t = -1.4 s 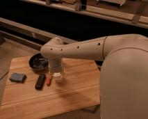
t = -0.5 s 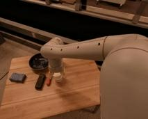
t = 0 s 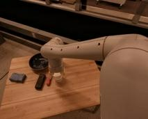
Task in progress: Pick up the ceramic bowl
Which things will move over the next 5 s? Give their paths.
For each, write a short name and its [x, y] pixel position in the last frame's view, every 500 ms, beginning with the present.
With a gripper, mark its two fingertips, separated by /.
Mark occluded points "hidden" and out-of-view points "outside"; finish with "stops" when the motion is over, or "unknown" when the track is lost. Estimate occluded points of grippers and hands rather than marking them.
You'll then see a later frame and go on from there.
robot's right gripper: [51, 78]/[66, 77] [51, 76]/[66, 75] [57, 61]/[71, 62] [56, 53]/[70, 55] [50, 49]/[64, 51] [43, 50]/[58, 51] [42, 50]/[57, 50] [33, 48]/[48, 49] [32, 52]/[46, 52] [32, 58]/[46, 56] [31, 62]/[45, 61]

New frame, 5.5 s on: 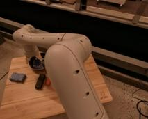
black ceramic bowl: [40, 62] [40, 62] [40, 62] [40, 62] [40, 62] [41, 62] [42, 62] [42, 61] [42, 59] [41, 57] [41, 56]
robot's right gripper: [29, 64]/[42, 60] [26, 64]/[39, 58] [25, 68]/[37, 63] [26, 72]/[38, 67] [29, 71]/[37, 68] [33, 69]/[34, 69] [33, 67]/[34, 67] [32, 64]/[33, 64] [31, 58]/[32, 57] [31, 55]/[32, 55] [31, 55]/[32, 55]

